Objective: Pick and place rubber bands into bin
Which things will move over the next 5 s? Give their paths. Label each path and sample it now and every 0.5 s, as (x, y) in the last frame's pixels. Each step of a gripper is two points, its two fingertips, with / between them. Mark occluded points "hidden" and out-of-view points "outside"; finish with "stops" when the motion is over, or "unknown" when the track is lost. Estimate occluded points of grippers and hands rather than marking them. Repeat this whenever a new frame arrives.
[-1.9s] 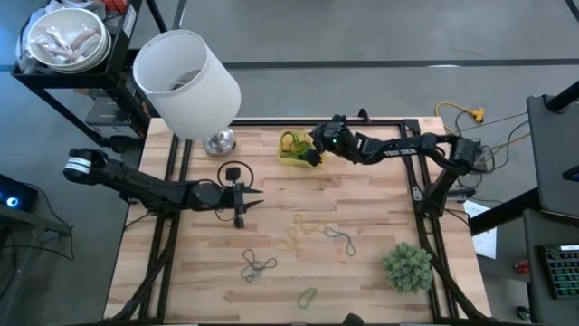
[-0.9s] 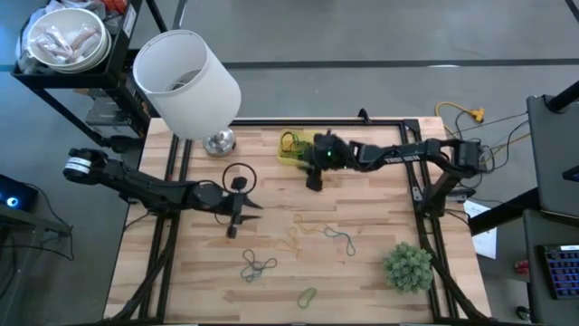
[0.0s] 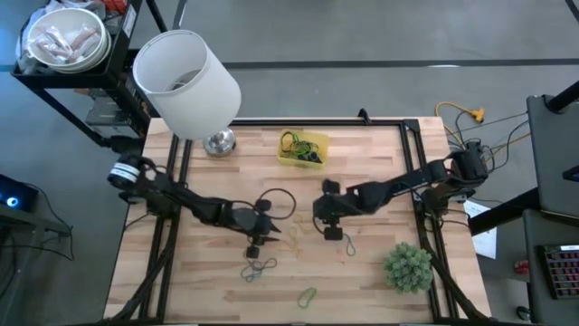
yellow rubber band: (289, 243) (289, 243) (289, 243) (289, 243) (289, 243) (289, 243) (289, 243) (289, 237) (289, 228) (289, 212) (292, 173)
robot's left gripper: (281, 233)/(279, 239) (288, 241)/(286, 247) (288, 240)/(287, 246) (292, 241)/(290, 247) (292, 241)/(291, 247) (290, 244)/(289, 246) (291, 244)/(291, 244) (289, 238)/(289, 238) (287, 218)/(287, 218) (288, 189)/(288, 189) (291, 150)/(291, 150)

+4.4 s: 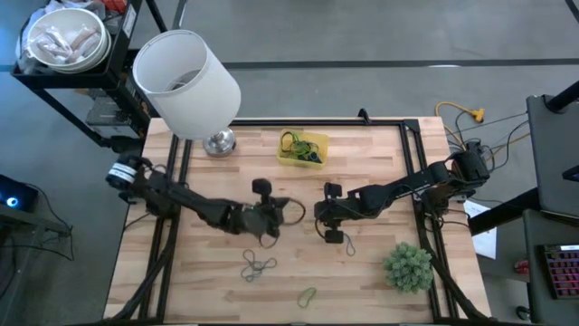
yellow rubber band: (289, 220) (291, 181) (294, 142) (293, 144) stops
robot's left gripper: (288, 198)/(288, 198) (289, 156)/(289, 156) (292, 130)/(292, 130) (294, 135)/(294, 135) (295, 135)/(297, 139) (286, 154)/(287, 161) (268, 205)/(267, 213) (256, 213)/(255, 222) stops
robot's right gripper: (319, 218)/(319, 215) (319, 218)/(319, 215) (315, 218)/(315, 215) (315, 218)/(315, 215) (315, 218)/(315, 215) (320, 221)/(320, 218) (311, 229)/(311, 225) (311, 231)/(311, 227) (313, 233)/(312, 227) (313, 230)/(313, 230) (309, 226)/(309, 226)

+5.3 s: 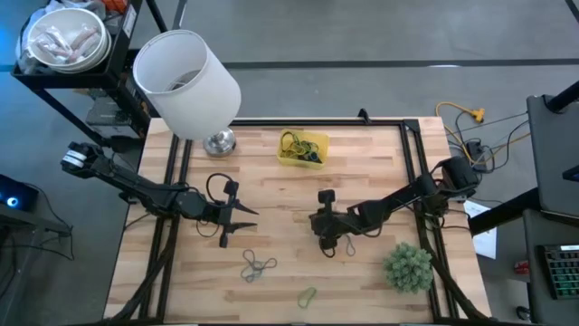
yellow rubber band: (308, 224) (309, 216) (309, 201) (307, 180) (305, 160) (302, 148) stops
robot's left gripper: (258, 214)/(257, 222) (258, 214)/(257, 222) (258, 214)/(257, 222) (258, 214)/(257, 222) (258, 214)/(257, 222) (258, 214)/(257, 222) (258, 214)/(257, 222) (258, 214)/(256, 222) (260, 217)/(258, 225) (262, 221)/(260, 228) (263, 247)/(260, 254)
robot's right gripper: (310, 217)/(310, 217) (311, 204)/(311, 204) (307, 191)/(307, 191) (306, 162)/(306, 162) (309, 138)/(309, 138) (313, 135)/(313, 135) (314, 138)/(314, 138) (312, 142)/(315, 137) (304, 178)/(305, 172) (319, 220)/(318, 214) (322, 230)/(322, 225)

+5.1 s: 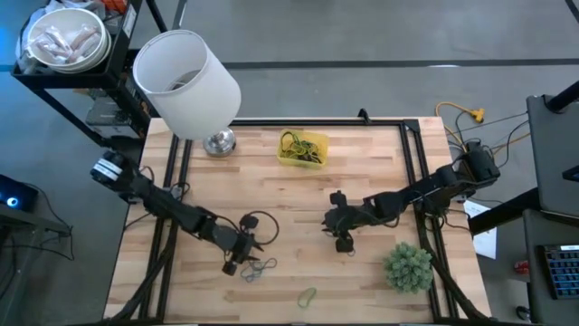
teal rubber band: (252, 271) (252, 271) (252, 271) (252, 271) (252, 271) (252, 271) (252, 271) (258, 268) (278, 248) (292, 197) (293, 145)
robot's left gripper: (263, 251)/(260, 259) (261, 255)/(258, 262) (261, 256)/(258, 263) (260, 257)/(258, 264) (259, 259)/(256, 266) (259, 260)/(256, 266) (259, 261)/(257, 265) (264, 258)/(264, 258) (281, 238)/(281, 239) (293, 184)/(293, 184) (291, 137)/(291, 137)

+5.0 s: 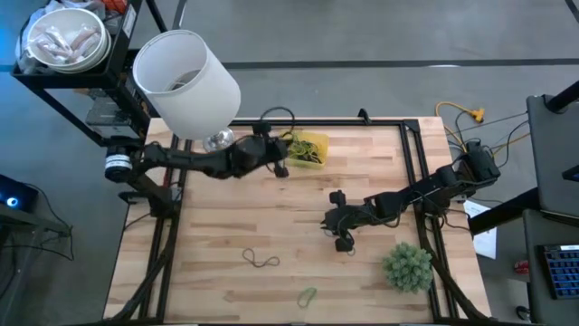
robot's left gripper: (291, 140)/(291, 140) (292, 123)/(292, 124) (299, 132)/(299, 132) (299, 134)/(301, 140) (281, 166)/(282, 173) (265, 200)/(265, 208) (263, 203)/(262, 211) stops
robot's right gripper: (321, 227)/(321, 224) (321, 227)/(320, 224) (321, 227)/(321, 224) (321, 227)/(321, 225) (327, 228)/(327, 225) (324, 240)/(324, 237) (327, 237)/(327, 234) (327, 237)/(327, 234) (327, 237)/(327, 235) (321, 234)/(321, 234) (307, 214)/(307, 214)

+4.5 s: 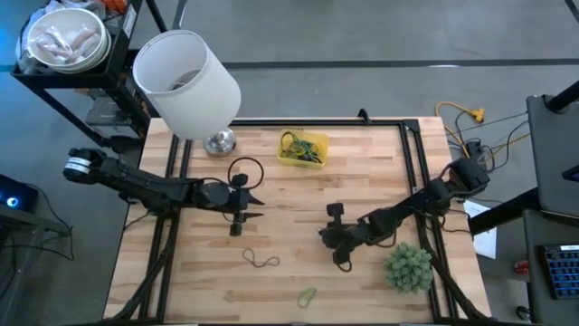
robot's right gripper: (320, 233)/(320, 233) (306, 210)/(306, 210) (301, 152)/(301, 152) (309, 131)/(309, 130) (309, 134)/(309, 134) (310, 134)/(310, 134) (309, 140)/(310, 137) (307, 186)/(307, 183) (323, 251)/(322, 248) (317, 270)/(316, 267) (312, 279)/(311, 276)

